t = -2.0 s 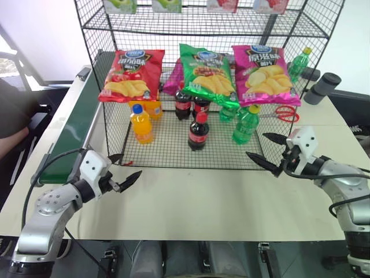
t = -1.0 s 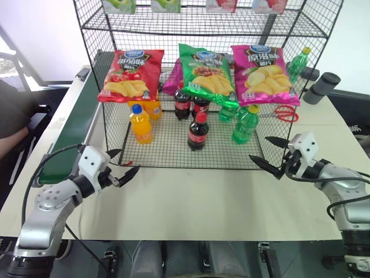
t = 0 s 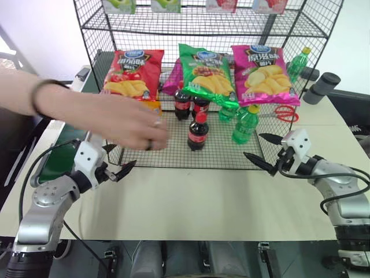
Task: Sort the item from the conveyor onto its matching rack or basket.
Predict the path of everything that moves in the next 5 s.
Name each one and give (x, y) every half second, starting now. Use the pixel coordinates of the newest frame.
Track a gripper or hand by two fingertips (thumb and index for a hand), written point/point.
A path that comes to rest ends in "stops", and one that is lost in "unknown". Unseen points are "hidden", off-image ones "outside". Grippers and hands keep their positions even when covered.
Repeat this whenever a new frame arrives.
cola bottle with red cap: (198, 132) (198, 132) (164, 124) (37, 78) (41, 33) (67, 43) (92, 53) (87, 59) (83, 65) (78, 73) (73, 82)
left gripper: (117, 144)/(137, 160) (120, 145)/(139, 161) (120, 145)/(139, 161) (118, 143)/(138, 158) (101, 140)/(124, 150) (73, 139)/(99, 144) (44, 138)/(74, 137) (45, 138)/(75, 137) (43, 138)/(73, 136) (41, 140)/(71, 136) (40, 140)/(71, 135)
right gripper: (258, 134)/(243, 152) (256, 137)/(241, 155) (255, 138)/(240, 156) (251, 137)/(236, 155) (232, 136)/(218, 155) (209, 137)/(196, 158) (186, 138)/(173, 162) (185, 139)/(173, 162) (185, 139)/(173, 161) (185, 136)/(173, 158) (183, 136)/(171, 158)
human hand: (160, 120)/(170, 133) (187, 109)/(201, 111) (152, 99)/(166, 101) (5, 24)/(22, 20) (16, 8)/(32, 4) (38, 7)/(54, 10) (61, 6)/(76, 17) outside outside outside outside

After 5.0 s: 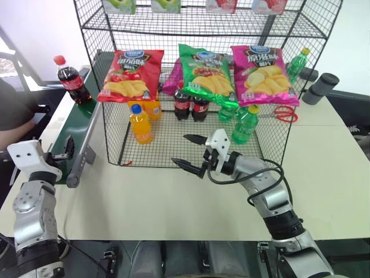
cola bottle with red cap: (73, 82) (68, 92) (61, 103) (53, 116) (45, 131) (40, 139) (41, 116) (138, 141) (171, 157) (174, 159) (179, 148)
left gripper: (40, 140)/(71, 135) (40, 140)/(70, 136) (39, 142)/(69, 137) (38, 143)/(68, 138) (35, 143)/(66, 140) (36, 144)/(61, 142) (42, 123)/(66, 121) (134, 148)/(154, 162) (166, 158)/(182, 178) (169, 154)/(186, 180) (158, 151)/(174, 176)
right gripper: (183, 136)/(171, 158) (182, 136)/(169, 159) (181, 137)/(169, 159) (180, 137)/(169, 160) (180, 137)/(168, 160) (180, 137)/(168, 160) (179, 137)/(169, 162) (181, 135)/(173, 159) (176, 141)/(166, 166) (177, 146)/(166, 168) (183, 136)/(170, 154)

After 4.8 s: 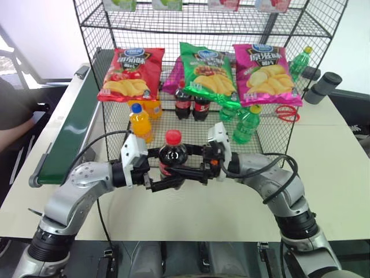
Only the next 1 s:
cola bottle with red cap: (173, 160) (189, 130) (192, 129)
left gripper: (168, 151)/(184, 180) (143, 152)/(159, 171) (144, 148)/(161, 167)
right gripper: (175, 147)/(164, 169) (195, 120)/(180, 133) (198, 123)/(182, 132)

